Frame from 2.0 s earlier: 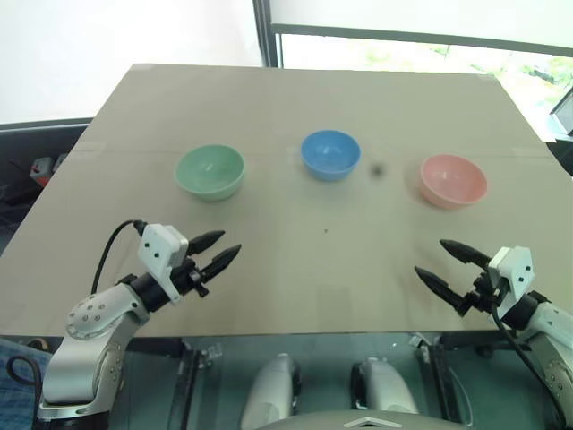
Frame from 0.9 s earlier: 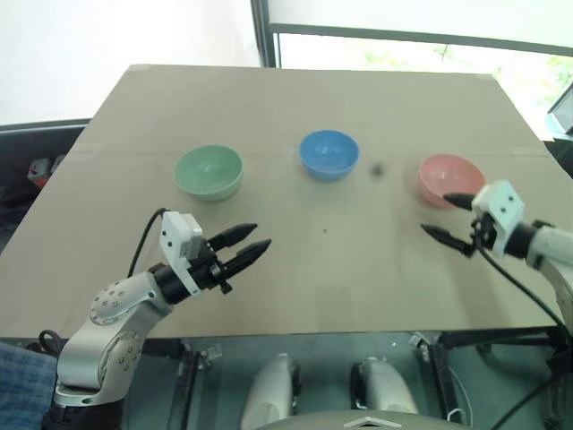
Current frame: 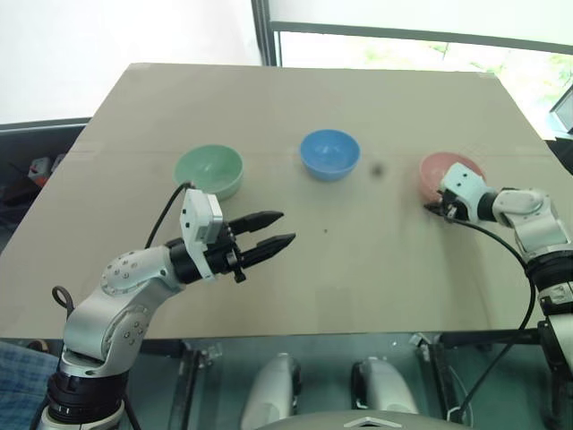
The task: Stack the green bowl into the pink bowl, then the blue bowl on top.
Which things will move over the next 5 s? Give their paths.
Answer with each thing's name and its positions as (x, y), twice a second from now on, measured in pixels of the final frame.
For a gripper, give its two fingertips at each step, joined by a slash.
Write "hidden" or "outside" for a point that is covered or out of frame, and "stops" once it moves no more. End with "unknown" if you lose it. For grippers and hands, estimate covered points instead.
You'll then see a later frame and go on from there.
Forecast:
pink bowl: (452, 179) (444, 182) (354, 202) (329, 227) stops
green bowl: (209, 172) (209, 172) (209, 172) (209, 172) (209, 172) (209, 172) (209, 172) (209, 172) (209, 172) (223, 162) (308, 146)
left gripper: (284, 214)/(296, 235) (278, 219)/(291, 240) (249, 225)/(260, 242) (242, 228)/(254, 245) (238, 207)/(253, 223) (234, 186)/(252, 201) (207, 167)/(227, 180) (226, 165)/(243, 180) (221, 174)/(238, 187) (245, 177)/(253, 183) (315, 170)/(323, 180)
right gripper: (437, 191)/(424, 206) (430, 201)/(420, 208) (348, 225)/(336, 237) (319, 240)/(314, 260) (359, 204)/(353, 233) (399, 168)/(392, 207) (434, 184)/(424, 229) (432, 183)/(419, 228) (434, 182)/(419, 226) (434, 181)/(418, 225) (427, 183)/(411, 226)

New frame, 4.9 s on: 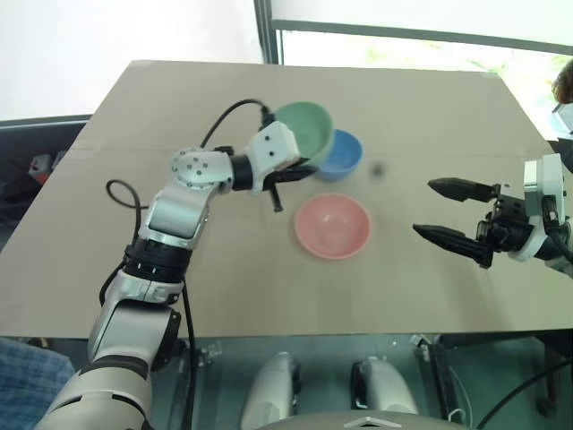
pink bowl: (332, 226) (332, 226) (332, 226) (332, 226) (329, 227) (325, 228) (320, 230) (320, 230) (323, 230) (328, 229) (330, 229)
green bowl: (300, 136) (339, 184) (344, 215) (337, 223) (332, 224) (327, 225) (321, 226) (321, 227) (324, 227) (330, 227) (332, 227)
blue bowl: (330, 155) (330, 155) (330, 155) (330, 155) (327, 154) (322, 154) (323, 153) (331, 135) (331, 159) (334, 198) (337, 211)
left gripper: (310, 159)/(319, 168) (337, 213)/(342, 224) (351, 207)/(350, 244) (294, 178)/(305, 221) (234, 171)/(258, 203) (206, 180)/(237, 207) (198, 182)/(231, 209) (206, 179)/(237, 211) (235, 170)/(256, 207) (260, 162)/(274, 201) (262, 170)/(280, 205)
right gripper: (428, 183)/(412, 226) (425, 183)/(410, 225) (423, 184)/(409, 226) (418, 177)/(401, 216) (374, 154)/(357, 189) (331, 161)/(321, 184) (316, 170)/(311, 180) (320, 160)/(315, 167) (325, 185)/(318, 196) (345, 207)/(335, 225) (377, 181)/(362, 205)

